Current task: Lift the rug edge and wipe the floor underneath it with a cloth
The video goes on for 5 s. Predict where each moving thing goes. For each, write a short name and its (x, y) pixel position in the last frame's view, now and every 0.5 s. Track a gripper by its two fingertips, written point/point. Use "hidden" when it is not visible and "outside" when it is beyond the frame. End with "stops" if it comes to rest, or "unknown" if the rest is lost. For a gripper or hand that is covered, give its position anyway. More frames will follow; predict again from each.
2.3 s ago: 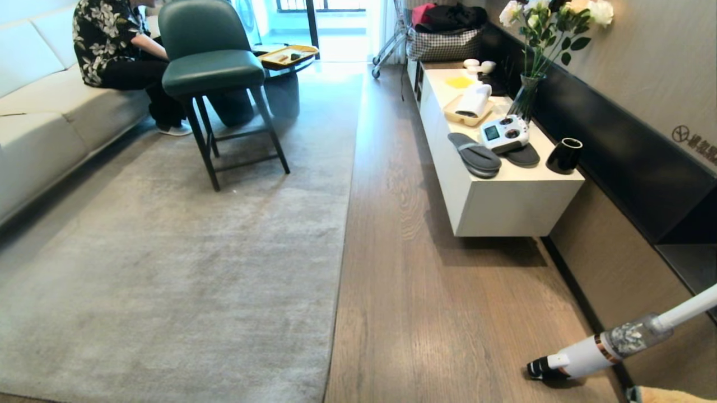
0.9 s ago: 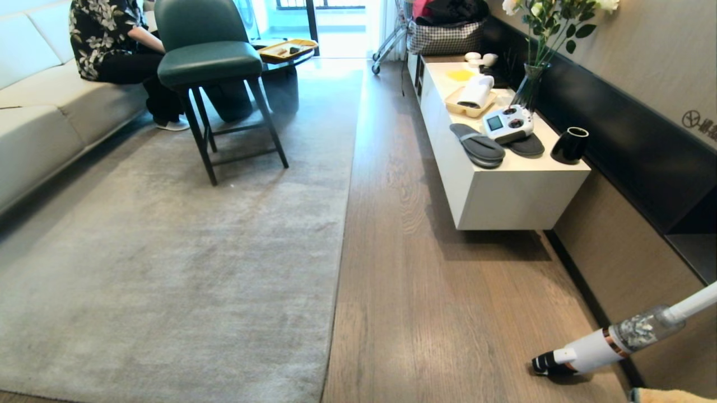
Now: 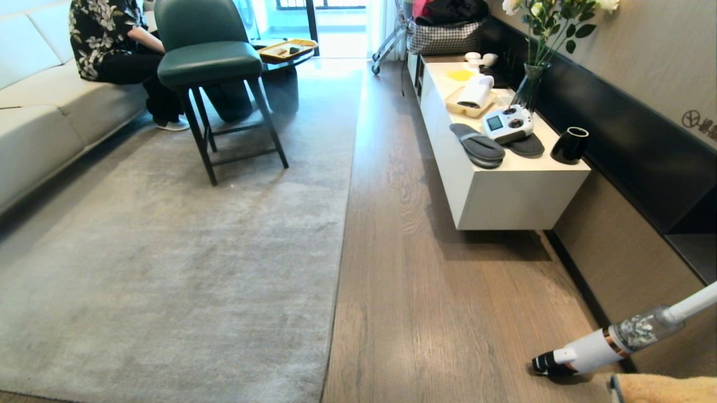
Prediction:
orange-brown cloth: (670, 394) (608, 360) (553, 333) (549, 343) (543, 347) (521, 316) (499, 285) (502, 284) (521, 290) (529, 295) (536, 300)
robot's right gripper: outside (623, 303)/(626, 301) (560, 322)/(562, 320) (565, 345)/(567, 343) (545, 327)/(548, 326) (503, 280)/(505, 280) (499, 269)/(501, 269) (505, 272)/(507, 272) (522, 279)/(524, 279) (539, 287)/(542, 287) (533, 286)/(550, 287)

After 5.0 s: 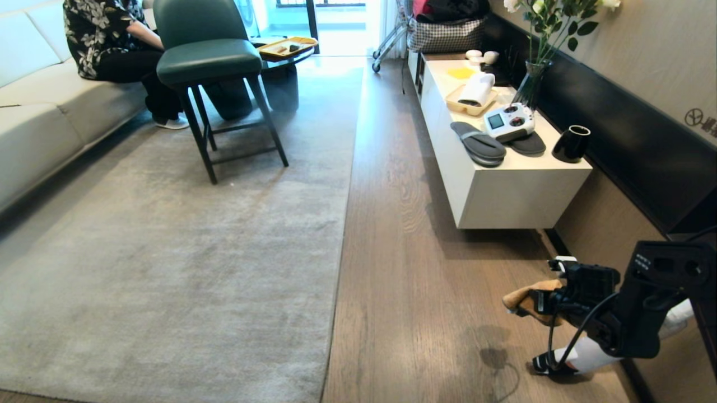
orange-brown cloth: (536, 300) (510, 327) (505, 332) stops
robot's right gripper: (533, 286)/(550, 287) (529, 291)/(561, 292) (543, 298)/(570, 298) (570, 291)/(571, 291) (587, 281)/(588, 281) (610, 281)/(611, 281) (632, 267)/(634, 267) (676, 304)/(677, 303) (698, 388)/(699, 388) outside outside

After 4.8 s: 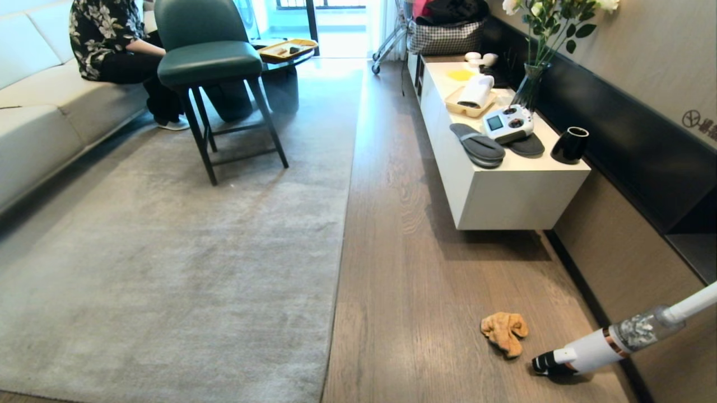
orange-brown cloth: (505, 332) (505, 332) (505, 333) (502, 335) (500, 338) (493, 348) (487, 355) (481, 362) (477, 367) stops

